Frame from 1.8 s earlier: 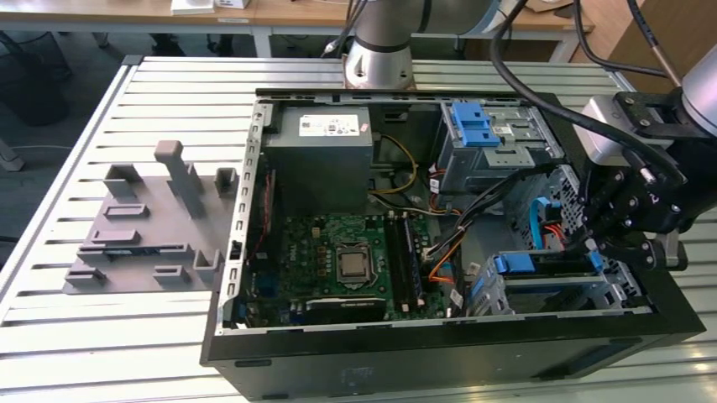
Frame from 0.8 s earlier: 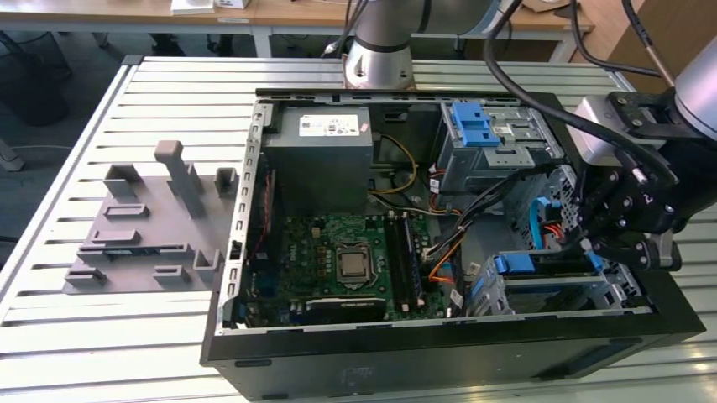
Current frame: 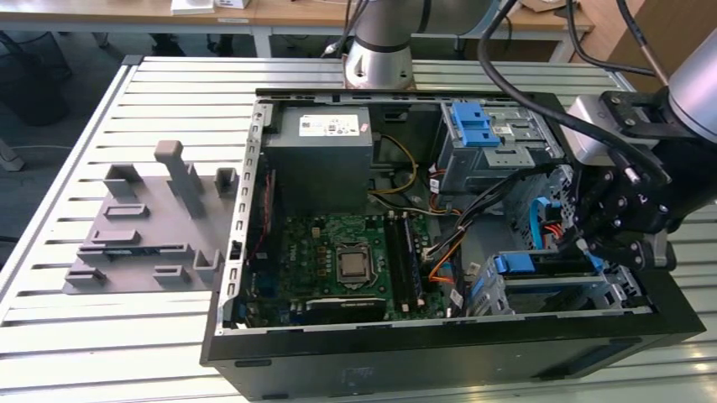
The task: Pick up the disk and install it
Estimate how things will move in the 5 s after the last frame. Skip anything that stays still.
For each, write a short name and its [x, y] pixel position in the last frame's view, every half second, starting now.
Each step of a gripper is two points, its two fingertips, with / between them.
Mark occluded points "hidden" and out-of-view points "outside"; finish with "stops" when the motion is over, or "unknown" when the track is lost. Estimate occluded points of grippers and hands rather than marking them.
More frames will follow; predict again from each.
gripper: [569, 246]/[569, 247] [570, 245]/[570, 245] [570, 244]/[570, 245] [568, 244]/[568, 245] [560, 245]/[561, 245] [557, 245]/[557, 245] [558, 242]/[559, 243] [560, 240]/[560, 240] [556, 239]/[556, 240] stops

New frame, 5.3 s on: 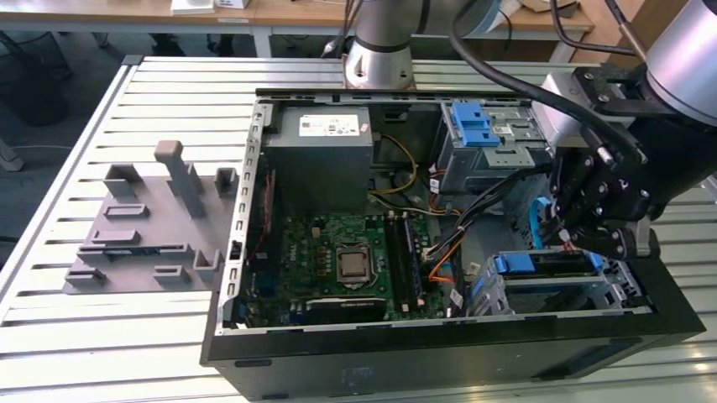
gripper: [552, 238]/[552, 239] [554, 235]/[554, 236] [552, 231]/[553, 232] [554, 229]/[554, 230] [555, 226]/[555, 227] [553, 222]/[553, 222] [553, 219]/[553, 219] [553, 214]/[554, 215] [554, 210]/[554, 210] [554, 205]/[554, 206] [550, 198]/[550, 198]

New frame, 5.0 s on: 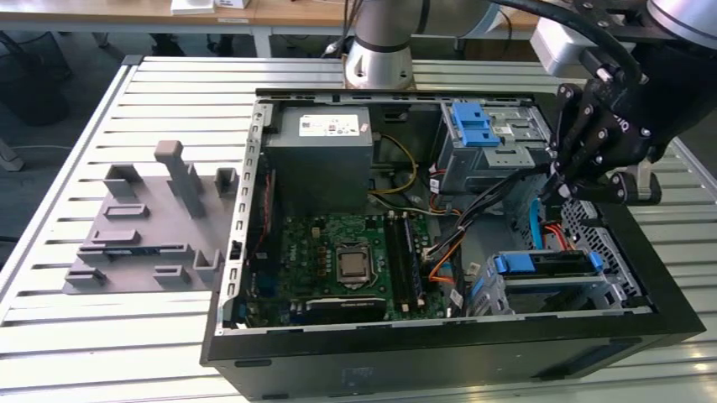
gripper: [550, 198]/[550, 198] [552, 200]/[552, 201] [553, 201]/[554, 202] [551, 199]/[554, 206] [549, 198]/[554, 211] [548, 202]/[553, 215] [546, 208]/[552, 220] [547, 213]/[549, 218] [547, 213]/[549, 218] [546, 211]/[548, 216] [542, 203]/[544, 209]

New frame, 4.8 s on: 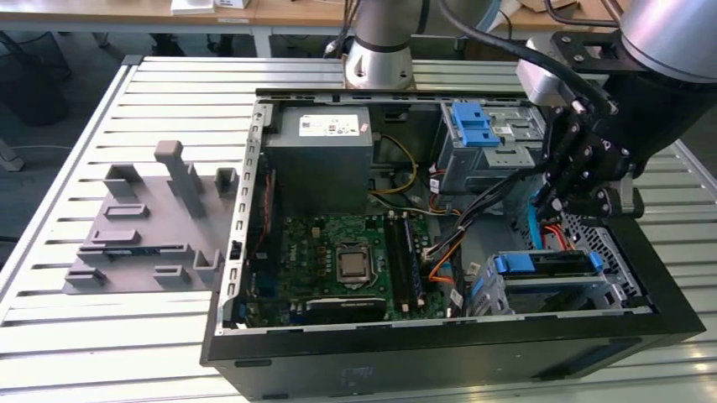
gripper: [543, 204]/[544, 209] [541, 206]/[543, 212] [541, 213]/[543, 218] [543, 220]/[545, 225] [544, 225]/[546, 230] [543, 227]/[545, 232] [544, 233]/[546, 239] [545, 235]/[547, 241] [546, 236]/[548, 241] [547, 242]/[549, 248] [547, 244]/[549, 250]

